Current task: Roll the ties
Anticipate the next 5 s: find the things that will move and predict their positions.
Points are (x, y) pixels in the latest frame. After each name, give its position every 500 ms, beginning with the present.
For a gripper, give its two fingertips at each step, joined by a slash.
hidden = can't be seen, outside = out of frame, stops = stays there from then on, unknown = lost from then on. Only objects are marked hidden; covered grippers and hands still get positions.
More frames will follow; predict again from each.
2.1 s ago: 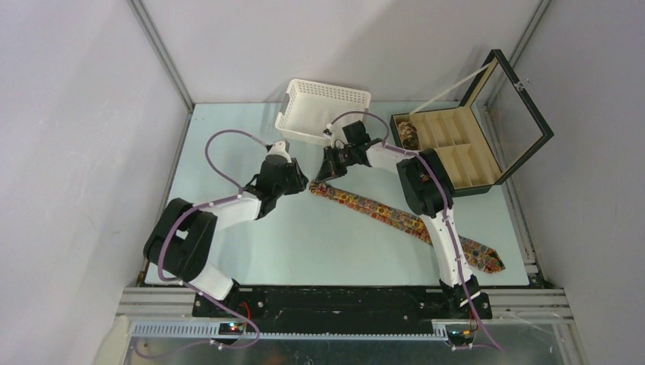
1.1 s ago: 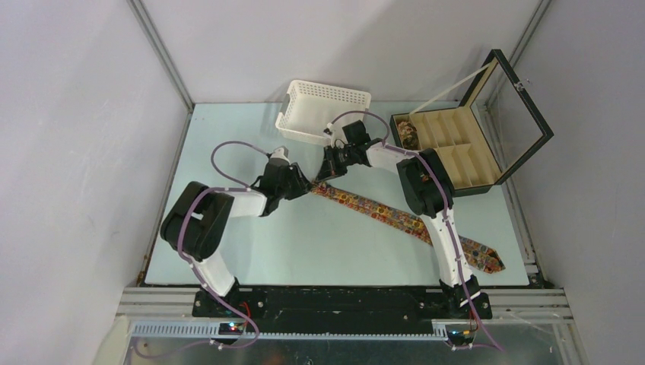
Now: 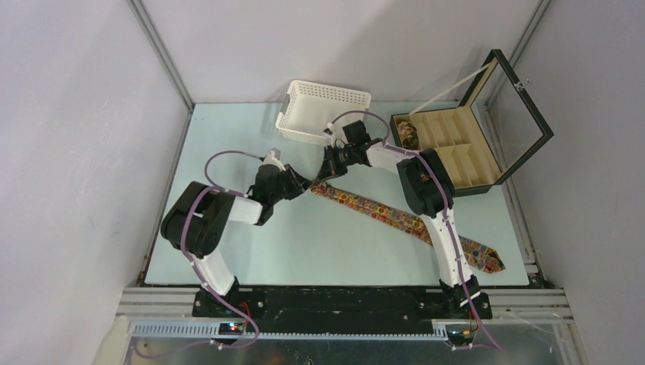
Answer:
robot's right gripper: (318, 180)/(318, 180) (318, 180)/(318, 180) (318, 180)/(318, 180) (318, 180)/(318, 180) (316, 175)/(325, 175) (323, 172)/(334, 164) (317, 178)/(327, 162) (314, 189)/(323, 173) (315, 195)/(323, 179) stops

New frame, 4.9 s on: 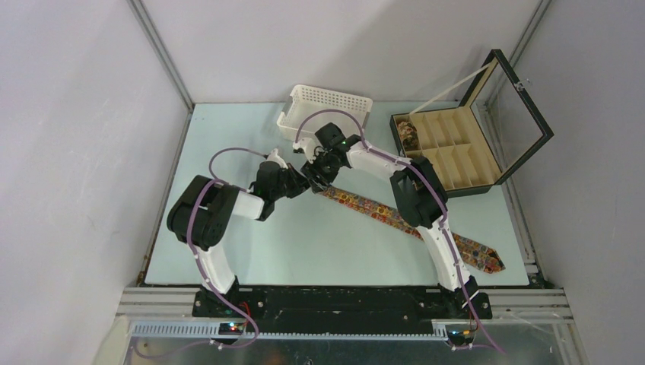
robot's left gripper: (312, 182)/(312, 182) (311, 182)/(312, 182) (308, 182)/(310, 181) (308, 182)/(309, 181) (308, 182)/(308, 182) (310, 181)/(310, 181) (307, 181)/(308, 181) (298, 177)/(301, 176) (288, 160)/(292, 158) (294, 165)/(295, 165) (294, 167)/(295, 167)
robot's right gripper: (314, 192)/(321, 181) (315, 188)/(319, 183) (310, 191)/(319, 181) (311, 189)/(318, 182) (308, 192)/(320, 179) (307, 183)/(321, 172) (319, 159)/(337, 152) (351, 176)/(358, 175) (341, 178)/(341, 178) (331, 182)/(331, 182) (323, 187)/(323, 187)

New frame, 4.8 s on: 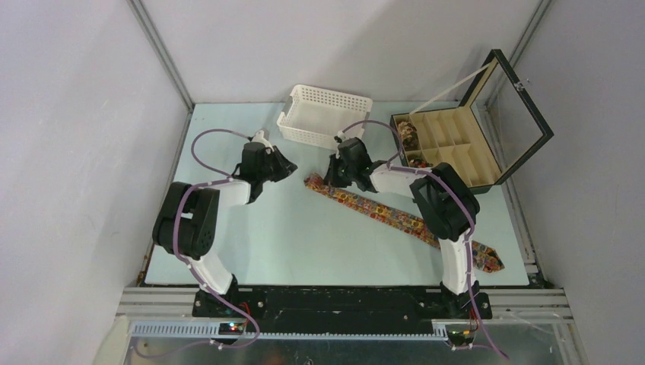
robot's right gripper: (323, 183)/(323, 183) (322, 187)/(322, 187) (317, 184)/(317, 184) (313, 181)/(313, 181) (310, 180)/(310, 180) (307, 179)/(307, 179) (309, 180)/(311, 180) (318, 181)/(320, 181) (318, 175)/(325, 176) (308, 169)/(318, 173) (306, 174)/(317, 178)

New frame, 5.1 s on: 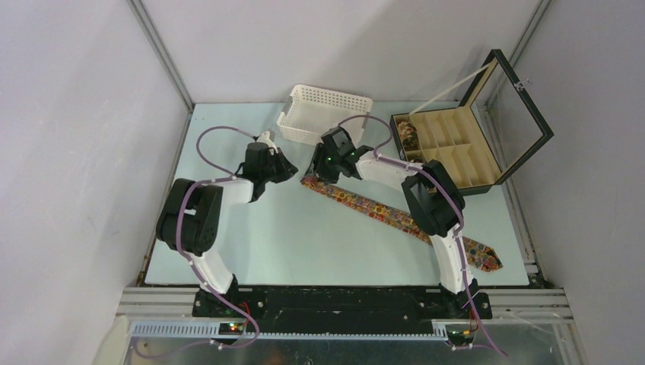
robot's left gripper: (297, 170)/(297, 170) (298, 175)/(298, 175) (299, 175)/(299, 175) (299, 175)/(299, 175) (299, 175)/(299, 175) (301, 174)/(301, 174) (300, 177)/(300, 177) (303, 183)/(303, 183) stops
robot's right gripper: (307, 175)/(318, 179) (307, 177)/(318, 181) (302, 173)/(311, 177) (302, 176)/(308, 179) (303, 179)/(306, 181) (304, 180)/(307, 181) (305, 179)/(309, 181) (304, 178)/(309, 181) (304, 174)/(317, 179) (313, 162)/(320, 164) (305, 180)/(314, 181)

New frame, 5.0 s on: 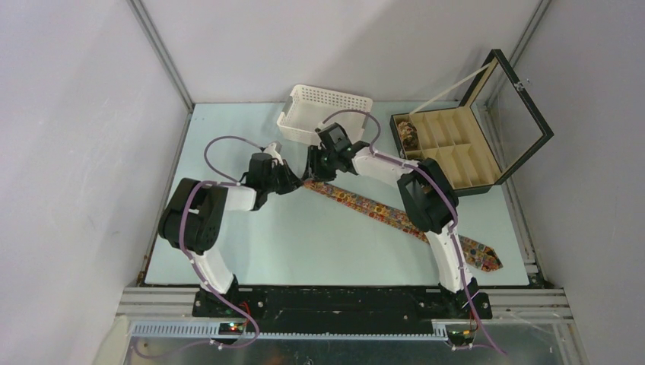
robot's left gripper: (303, 183)/(303, 183) (293, 174)/(295, 173) (284, 169)/(286, 168) (290, 171)/(290, 171) (293, 174)/(293, 174) stops
robot's right gripper: (304, 179)/(313, 180) (316, 170)/(328, 169) (324, 166)/(324, 166) (321, 180)/(321, 180) (318, 183)/(318, 183) (311, 181)/(311, 181) (305, 181)/(305, 181) (317, 179)/(317, 179) (317, 168)/(317, 168) (308, 175)/(308, 175) (306, 176)/(306, 176)

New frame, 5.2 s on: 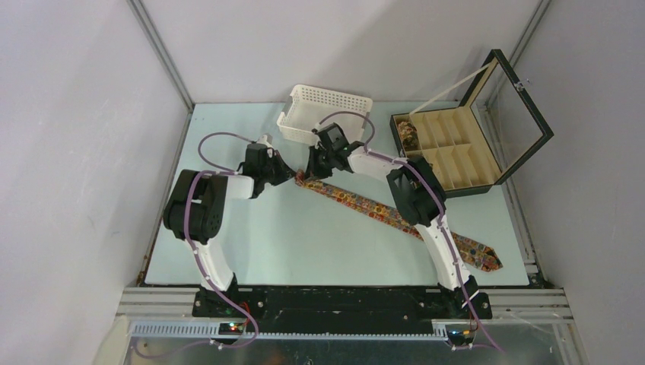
robot's left gripper: (295, 174)/(295, 174) (295, 173)/(295, 173) (296, 171)/(296, 171) (297, 172)/(297, 172) (297, 173)/(297, 173) (286, 165)/(286, 165) (282, 167)/(282, 167) (279, 166)/(279, 166) (279, 165)/(279, 165) (273, 164)/(275, 163) (241, 154)/(256, 144)
robot's right gripper: (304, 179)/(304, 179) (303, 182)/(303, 182) (304, 181)/(304, 181) (305, 180)/(308, 180) (300, 173)/(317, 163) (297, 181)/(313, 167) (292, 185)/(308, 169) (298, 182)/(308, 171) (293, 181)/(304, 172) (293, 178)/(312, 165) (315, 142)/(340, 134)

